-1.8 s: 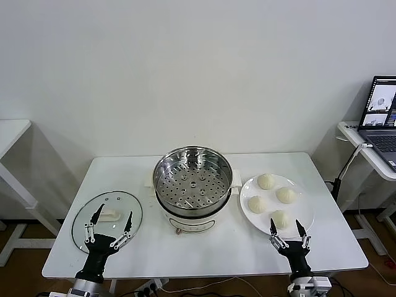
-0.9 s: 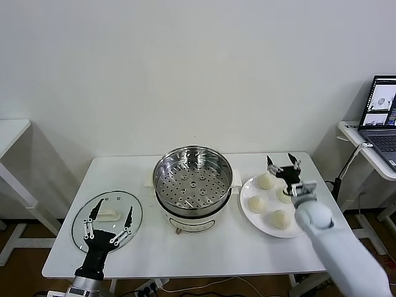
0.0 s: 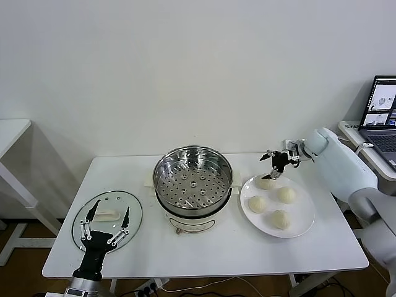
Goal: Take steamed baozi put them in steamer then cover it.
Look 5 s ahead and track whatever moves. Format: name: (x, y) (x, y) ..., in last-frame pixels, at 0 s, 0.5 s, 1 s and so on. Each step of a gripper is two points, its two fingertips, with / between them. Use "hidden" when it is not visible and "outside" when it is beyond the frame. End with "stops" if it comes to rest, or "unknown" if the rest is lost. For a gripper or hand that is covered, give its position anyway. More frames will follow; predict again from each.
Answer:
white baozi: (266, 181) (266, 181) (266, 181) (265, 176) (249, 155) (221, 150) (199, 161) (192, 168) stops
robot's left gripper: (98, 202)/(128, 209) (96, 203)/(127, 210) (94, 203)/(125, 209) (92, 201)/(124, 207) (94, 198)/(126, 205) (92, 197)/(125, 204) (90, 197)/(123, 203) stops
robot's right gripper: (267, 165)/(271, 184) (270, 171)/(276, 189) (268, 174)/(275, 191) (268, 170)/(273, 183) (244, 141)/(255, 153) (207, 148)/(223, 154) (192, 159)/(208, 164) (184, 165)/(205, 170) (204, 146)/(225, 157) (254, 164)/(266, 182) (261, 187)/(268, 206)

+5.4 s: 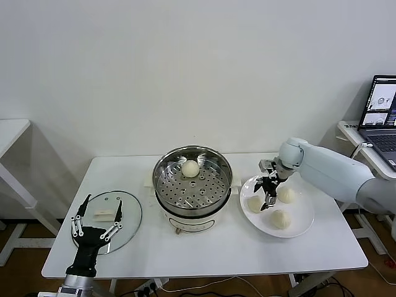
white baozi: (257, 204) (257, 190) (257, 176) (226, 172) (187, 171) (176, 183) (175, 185) stops
robot's right gripper: (258, 193)/(264, 212) (258, 196)/(262, 211) (257, 169)/(264, 184) (218, 153)/(227, 169) (185, 167)/(193, 182) (175, 176)/(182, 191) (174, 177)/(183, 196) (216, 158)/(227, 177) (275, 176)/(285, 196) (281, 201)/(291, 221) (278, 209)/(288, 229)

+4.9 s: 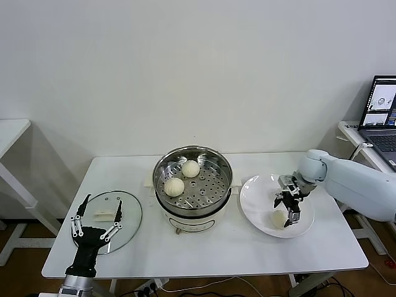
white baozi: (281, 219) (281, 219) (278, 200) (252, 194) (220, 192) (200, 193) (198, 198) stops
robot's right gripper: (278, 208)/(288, 228) (278, 211)/(286, 229) (276, 195)/(285, 210) (239, 158)/(255, 170) (198, 181)/(218, 182) (192, 198)/(211, 194) (191, 202)/(213, 197) (202, 173)/(227, 177) (272, 147)/(285, 165) (298, 175)/(305, 194) (291, 185)/(297, 203)

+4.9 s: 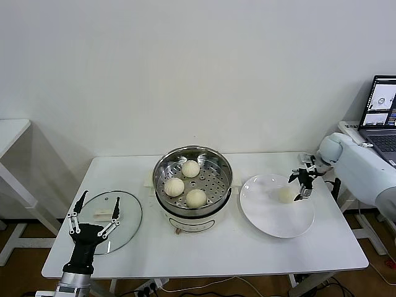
white baozi: (286, 195) (286, 195) (286, 192) (265, 161) (230, 162) (213, 174) (210, 179) stops
robot's left gripper: (85, 193)/(118, 199) (84, 194)/(118, 200) (85, 194)/(118, 200) (88, 193)/(121, 199) (87, 191)/(121, 198) (86, 190)/(119, 197) (86, 191)/(119, 198) (84, 190)/(118, 197) (82, 190)/(113, 199) (88, 200)/(108, 214) (88, 209)/(99, 223)
robot's right gripper: (293, 184)/(298, 202) (288, 187)/(293, 205) (289, 185)/(293, 199) (263, 154)/(271, 169) (225, 158)/(235, 172) (211, 169)/(221, 182) (210, 169)/(219, 183) (206, 165)/(217, 182) (187, 126)/(189, 150) (252, 97)/(231, 112) (292, 143)/(268, 147)

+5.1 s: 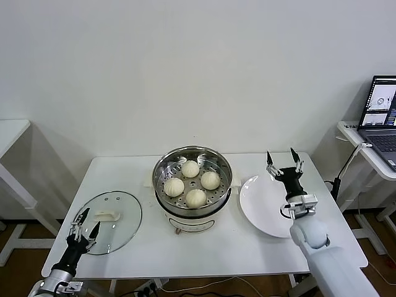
glass lid with white handle: (107, 222) (107, 222) (107, 221) (107, 221) (106, 220) (102, 210) (106, 173) (164, 172) (186, 174) (193, 176) (192, 177)
robot's left gripper: (89, 209)/(100, 223) (96, 206)/(106, 219) (100, 201)/(108, 214) (102, 197)/(110, 209) (103, 200)/(106, 206) (97, 196)/(98, 198) (93, 154)/(95, 156) (153, 147)/(155, 149) (184, 149)/(185, 152) (190, 153)/(191, 155) (191, 153)/(191, 155)
robot's right gripper: (294, 150)/(271, 153) (298, 168)/(274, 169) (299, 174)/(275, 174) (298, 174)/(274, 174) (298, 174)/(274, 174) (296, 172)/(271, 173) (297, 170)/(273, 170) (301, 175)/(276, 175) (304, 177)/(279, 177) (301, 178)/(277, 178) (300, 178)/(276, 178)

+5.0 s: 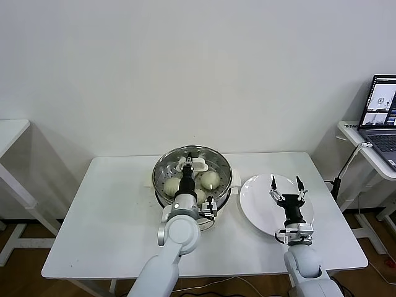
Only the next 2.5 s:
robot's left gripper: (191, 153)/(191, 155) (191, 154)/(191, 156) (190, 155)/(190, 158) (188, 151)/(189, 163) (178, 152)/(183, 170) (133, 155)/(153, 172)

